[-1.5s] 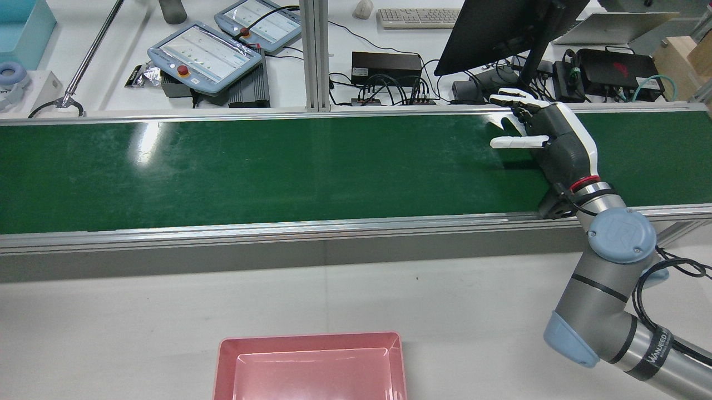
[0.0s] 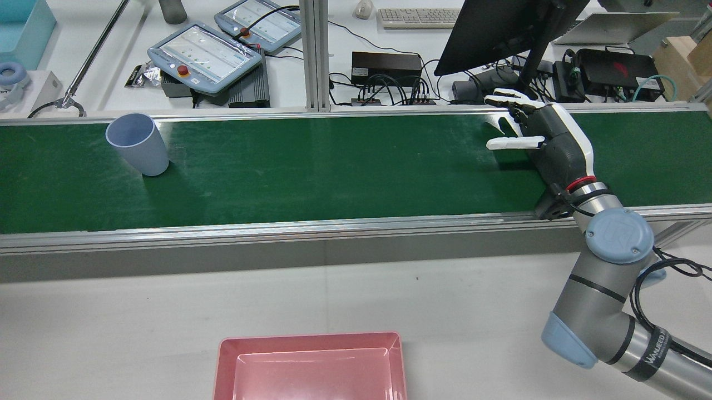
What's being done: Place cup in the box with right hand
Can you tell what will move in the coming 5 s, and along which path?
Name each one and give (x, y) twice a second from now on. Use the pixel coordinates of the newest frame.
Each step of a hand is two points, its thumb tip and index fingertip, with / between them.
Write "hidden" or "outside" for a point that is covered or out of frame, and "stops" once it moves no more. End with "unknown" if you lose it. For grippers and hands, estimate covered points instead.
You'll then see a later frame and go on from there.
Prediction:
light blue plastic cup: (139, 144) (206, 142) (273, 140) (338, 139) (403, 137) (460, 135) (480, 132) (491, 123) (448, 171) (387, 238) (348, 291)
five-fingered robot hand: (488, 144)/(486, 99) (488, 145)/(486, 99) (488, 146)/(485, 100) (486, 148)/(482, 102) (478, 146)/(475, 103) (477, 150)/(472, 106) (479, 139)/(480, 108) (486, 127)/(489, 98) (442, 186)/(440, 142) (381, 270)/(372, 206) (346, 329)/(329, 252)

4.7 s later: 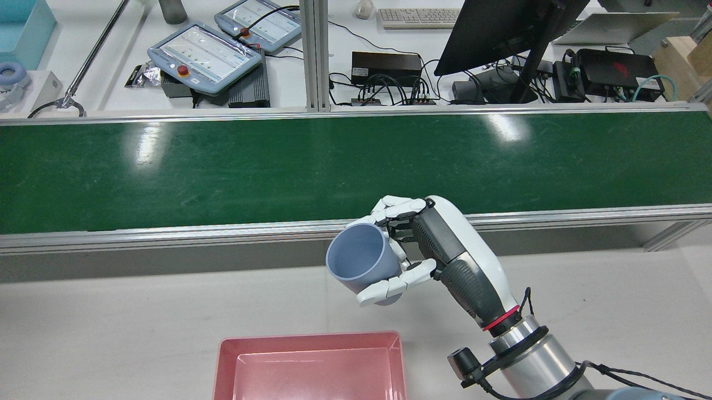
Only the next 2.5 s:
light blue plastic cup: (366, 262) (339, 307) (311, 351) (332, 362) (359, 369) (361, 372)
five-fingered robot hand: (359, 299)/(348, 229) (339, 346)/(318, 264) (318, 393)/(288, 300) (368, 351)/(342, 265) (426, 299)/(406, 221) (534, 201)/(513, 133)

